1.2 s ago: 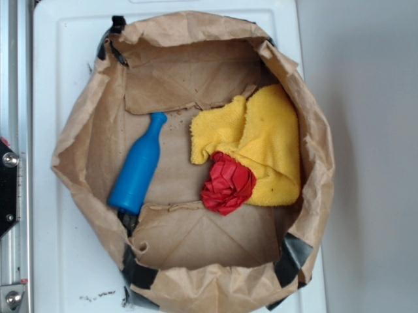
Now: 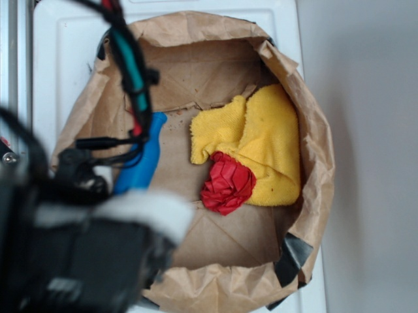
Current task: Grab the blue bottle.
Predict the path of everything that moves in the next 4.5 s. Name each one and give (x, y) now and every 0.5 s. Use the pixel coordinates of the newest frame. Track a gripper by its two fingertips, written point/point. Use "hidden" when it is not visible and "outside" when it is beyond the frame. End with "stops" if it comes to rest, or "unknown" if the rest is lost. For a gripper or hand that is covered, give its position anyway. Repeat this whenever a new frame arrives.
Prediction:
blue plastic bottle: (138, 166) (138, 166) (138, 166) (138, 166) (138, 166) (138, 166) (138, 166) (138, 166) (133, 169) (129, 168)
robot's right gripper: (110, 207)/(117, 303) (152, 154)/(181, 226) (144, 136)/(175, 202) (145, 137)/(176, 202) (148, 146)/(190, 198) (140, 136)/(182, 181) (142, 133)/(181, 177) (143, 140)/(179, 183) (143, 144)/(175, 181) (129, 152)/(164, 194)

